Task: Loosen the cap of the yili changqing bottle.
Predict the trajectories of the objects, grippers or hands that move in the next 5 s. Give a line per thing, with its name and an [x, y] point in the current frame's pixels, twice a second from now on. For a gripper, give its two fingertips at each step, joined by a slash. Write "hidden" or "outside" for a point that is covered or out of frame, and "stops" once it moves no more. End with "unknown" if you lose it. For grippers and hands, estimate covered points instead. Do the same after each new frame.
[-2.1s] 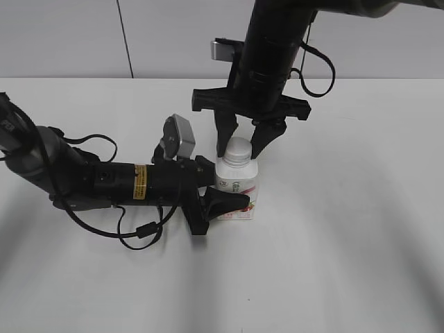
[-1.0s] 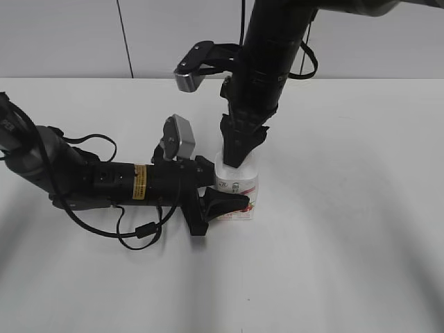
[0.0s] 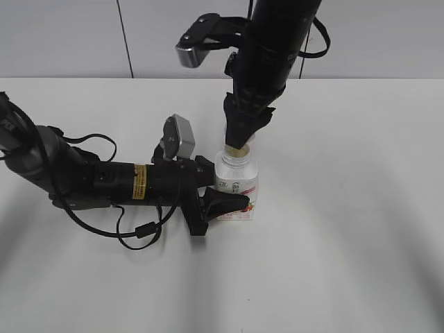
white bottle cap: [239, 134] [291, 108] [364, 160] [387, 194] [391, 201] [384, 206] stops
robot's left gripper: [243, 185]/[249, 203] [243, 185]/[249, 203] [243, 185]/[248, 203] [243, 185]/[248, 203] [243, 185]/[248, 203] [243, 185]/[248, 203] [243, 185]/[248, 203] [244, 179]/[251, 203] [245, 172]/[252, 198] [249, 141]/[257, 167] [219, 88]/[231, 110]
robot's right gripper: [235, 144]/[240, 125] [280, 112]/[297, 103] [352, 152]/[373, 150] [371, 201]/[394, 201] [377, 202]/[400, 200] [372, 201]/[404, 200] [372, 201]/[404, 200] [372, 201]/[404, 200] [372, 201]/[404, 200] [372, 198]/[406, 198] [381, 167]/[416, 167]

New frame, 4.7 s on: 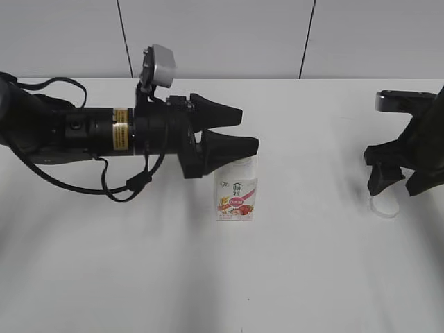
robot's left gripper: [247, 123]/[256, 146] [167, 59]/[186, 81] [21, 96]/[59, 105] [34, 94]/[75, 92] [9, 113]/[53, 114] outside outside outside stops
robot's right gripper: [373, 192]/[407, 192] [389, 147]/[426, 147] [403, 122]/[442, 121] [420, 140]/outside [434, 184]/outside outside outside outside stops

